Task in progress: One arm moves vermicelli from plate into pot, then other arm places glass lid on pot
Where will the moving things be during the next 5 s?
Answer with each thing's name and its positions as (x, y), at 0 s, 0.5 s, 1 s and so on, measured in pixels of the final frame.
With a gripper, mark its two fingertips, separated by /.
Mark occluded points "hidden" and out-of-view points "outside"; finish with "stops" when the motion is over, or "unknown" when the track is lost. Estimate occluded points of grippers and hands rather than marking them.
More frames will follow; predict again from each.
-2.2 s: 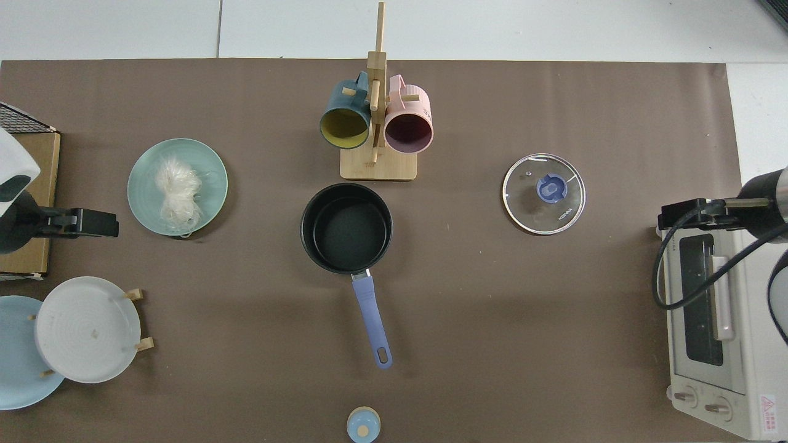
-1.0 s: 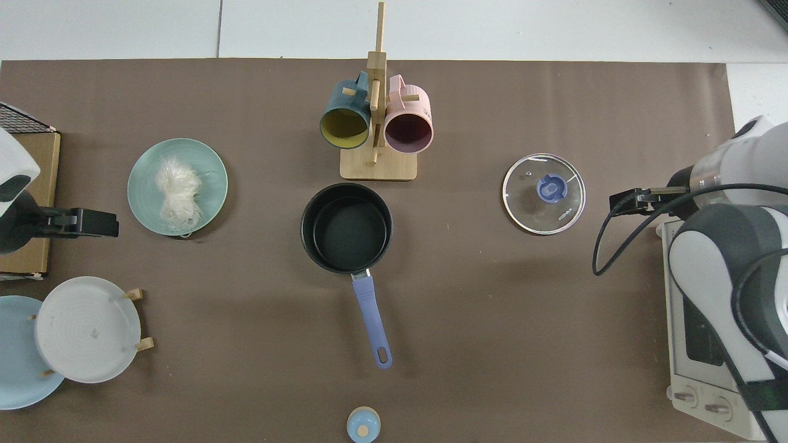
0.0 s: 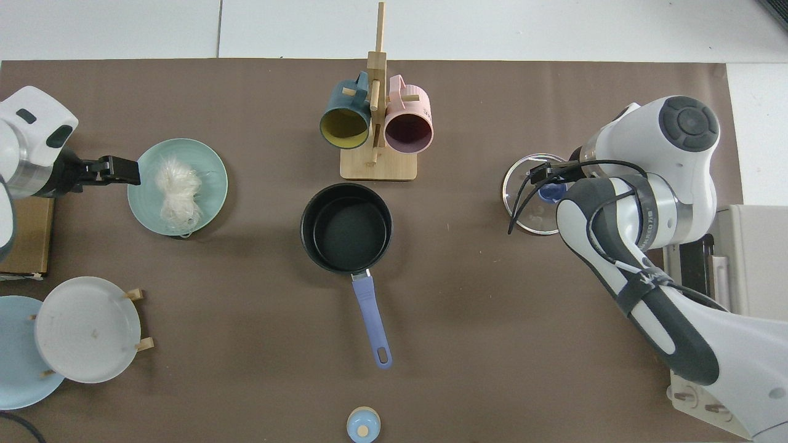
white vermicelli bundle: (180, 194) (180, 194) (180, 195) (178, 198) (167, 195) (197, 202) (286, 234) (328, 246) (354, 244) (351, 242) (352, 235)
glass lid with blue knob: (543, 193) (543, 193) (543, 193) (543, 193) (543, 193) (548, 189) (560, 186) (570, 197) (573, 215) (568, 222) (554, 225)
robot's left gripper: (137, 179)/(83, 186) (179, 163)/(133, 175) (201, 171)/(158, 182) (198, 180)/(164, 187) (179, 174)/(158, 178) (210, 174)/(187, 179) (305, 209)/(282, 212) (346, 220)/(326, 222) (367, 221)/(349, 224) (363, 221)/(346, 223) (363, 217)/(329, 222)
robot's right gripper: (584, 179)/(540, 181) (573, 185)/(531, 188) (573, 187)/(531, 190) (571, 189)/(530, 193) (561, 192)/(534, 194) (560, 192)/(541, 194) (575, 186)/(553, 188) (587, 195)/(563, 196) (587, 219)/(564, 220) (583, 222)/(560, 223) (569, 224)/(546, 225)

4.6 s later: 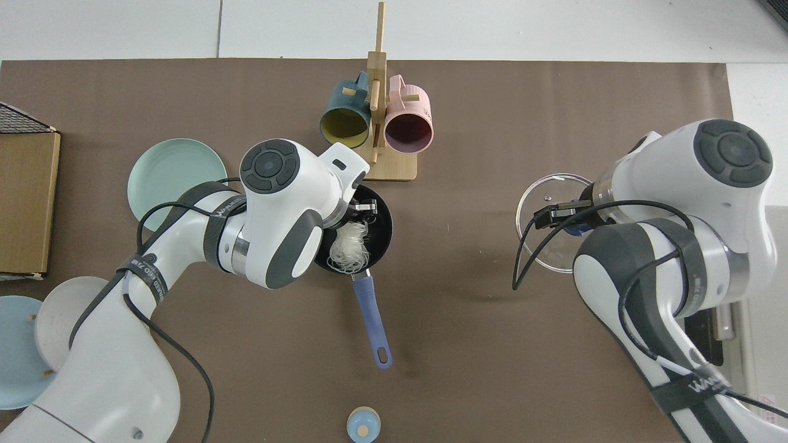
glass lid with blue knob: (565, 223) (550, 225) (506, 230) (437, 236) (375, 240) (352, 232) (344, 228) stops
robot's left gripper: (362, 220)/(345, 223) (353, 209)/(309, 216) (258, 189)/(203, 200) (145, 197)/(86, 202) (125, 203)/(66, 206) (130, 192)/(70, 192) (134, 194)/(74, 188) stops
robot's right gripper: (579, 223)/(556, 224) (566, 225)/(542, 226) (522, 230)/(498, 230) (456, 247)/(432, 244) (393, 239)/(369, 233) (364, 231)/(342, 224) (359, 229)/(337, 222) stops

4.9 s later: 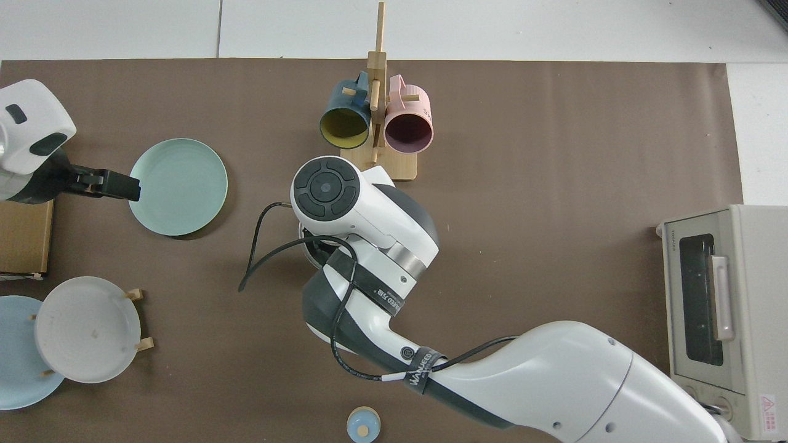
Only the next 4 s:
robot's right gripper: (357, 232)/(336, 227) (365, 235)/(331, 226) (372, 233)/(326, 220) (396, 218)/(343, 204) (473, 186)/(416, 178) (586, 146)/(526, 143) (696, 150)/(630, 151) (758, 198)/(690, 197) (777, 227)/(710, 222)

